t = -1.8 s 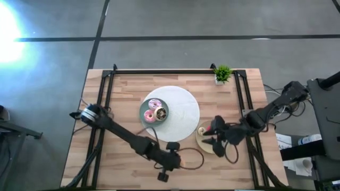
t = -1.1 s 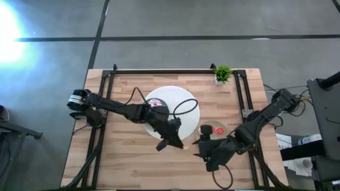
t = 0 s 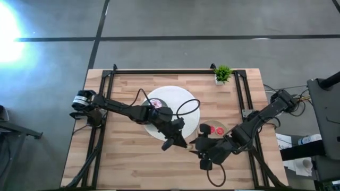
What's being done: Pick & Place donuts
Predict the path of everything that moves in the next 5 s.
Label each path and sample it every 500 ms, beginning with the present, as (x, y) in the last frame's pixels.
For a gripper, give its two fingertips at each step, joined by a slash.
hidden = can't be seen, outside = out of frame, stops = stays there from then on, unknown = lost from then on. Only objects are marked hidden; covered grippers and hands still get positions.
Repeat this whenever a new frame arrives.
small yellow donut: (189, 147) (193, 150) (208, 145) hidden hidden hidden hidden (210, 145) stops
robot's left gripper: (187, 147)/(187, 147) (190, 135)/(190, 138) (184, 138)/(185, 144) (179, 146)/(180, 151) (179, 145)/(180, 150) (179, 144)/(180, 150) (176, 142)/(177, 148) (180, 132)/(181, 137) (180, 112)/(180, 116) (163, 104)/(162, 107) (147, 104)/(146, 107)
robot's right gripper: (190, 151)/(190, 144) (193, 151)/(193, 151) (209, 148)/(209, 148) (209, 143)/(209, 143) (208, 145)/(209, 145) (211, 139)/(213, 135) (214, 139)/(216, 135) (216, 136)/(217, 132) (215, 124)/(216, 121) (217, 123)/(215, 120) (221, 108)/(221, 105)

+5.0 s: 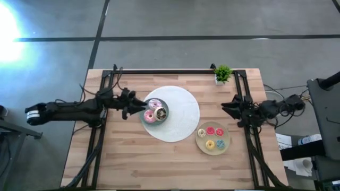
robot's left gripper: (147, 104)/(146, 107) (142, 107)/(141, 110) (140, 111)/(139, 114) (134, 114)/(132, 117) (131, 113)/(128, 116) (133, 119)/(131, 125) stops
robot's right gripper: (221, 108)/(221, 105) (219, 111)/(218, 108) (216, 113)/(216, 110) (217, 112)/(217, 109) (216, 112)/(216, 109) (216, 112)/(216, 109) (216, 112)/(216, 109) (216, 113)/(216, 110) (219, 124)/(217, 120) stops

